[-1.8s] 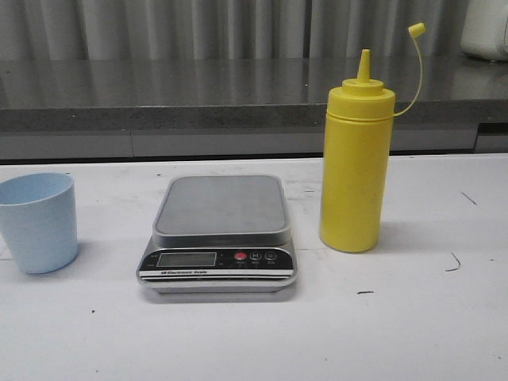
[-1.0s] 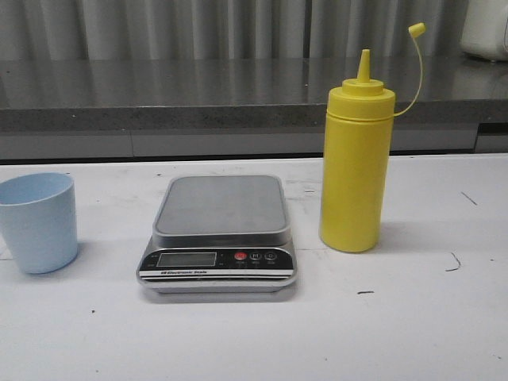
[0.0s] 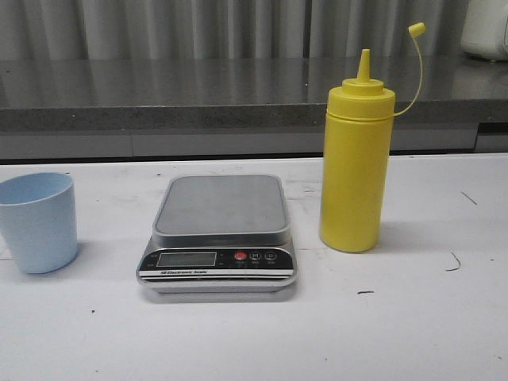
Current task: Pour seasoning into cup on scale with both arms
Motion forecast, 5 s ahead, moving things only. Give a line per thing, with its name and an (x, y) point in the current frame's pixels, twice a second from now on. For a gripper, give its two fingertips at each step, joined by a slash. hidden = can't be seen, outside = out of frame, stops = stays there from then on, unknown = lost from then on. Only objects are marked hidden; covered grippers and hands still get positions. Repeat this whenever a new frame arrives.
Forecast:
light blue plastic cup: (38, 223) (38, 223) (38, 223) (38, 223) (38, 223) (38, 223) (43, 220) (77, 154) (163, 133) (223, 153) (230, 163)
robot's left gripper: outside outside outside outside outside/(2, 149) outside/(26, 209) (5, 207)/(8, 207) (12, 153)/(14, 153) (129, 100)/(131, 100) (204, 148)/(206, 148) (199, 150)/(211, 150)

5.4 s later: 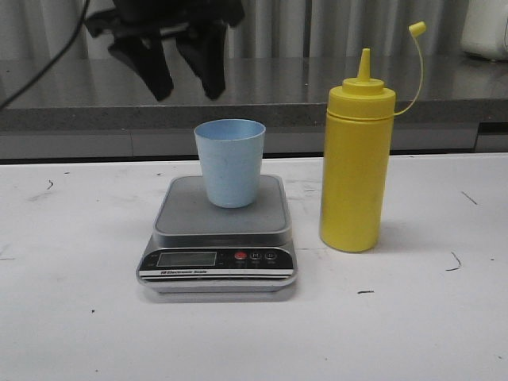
yellow squeeze bottle: (356, 160) (356, 160) (356, 160) (356, 160) (356, 160) (356, 160) (356, 160) (356, 160) (356, 160) (357, 160) (369, 129)
robot's left gripper: (174, 101)/(213, 101) outside outside outside stops
robot's right gripper: outside outside outside outside outside (472, 102)/outside (396, 188)/(452, 167) (354, 216)/(406, 200) (319, 174)/(368, 164) (312, 178)/(354, 170) (316, 156)/(358, 146)

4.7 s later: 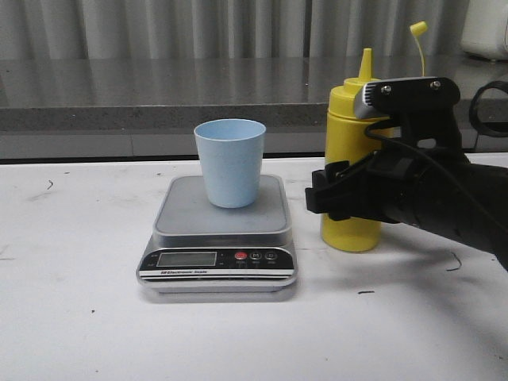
yellow squeeze bottle: (358, 160) (375, 108) (341, 80) (330, 61) (334, 47) (333, 38) (319, 42) (316, 40) (348, 40) (404, 41) (432, 48)
robot's right gripper: (312, 178)/(353, 170) (334, 133)/(377, 116) (325, 108)/(349, 73) (316, 107)/(327, 70) (354, 95)/(363, 57) (339, 58)/(334, 13) (326, 52)/(307, 10) (323, 46)/(303, 5) (319, 56)/(316, 10) (362, 46)/(394, 8) (410, 89)/(450, 63)

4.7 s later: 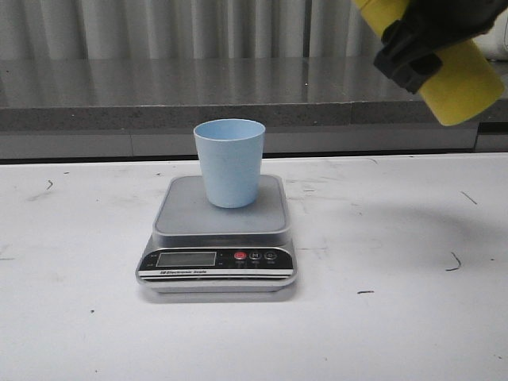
yellow squeeze bottle: (426, 41) (436, 53) (446, 65) (447, 84) (434, 112) (423, 136) (424, 144) stops
robot's right gripper: (394, 59)/(431, 26) (399, 96)/(439, 73) (401, 97)/(442, 86) (406, 112)/(445, 102) (383, 143)/(418, 132) (381, 156)/(416, 145) (382, 166)/(417, 157) (392, 161)/(435, 153) (459, 166)/outside outside outside

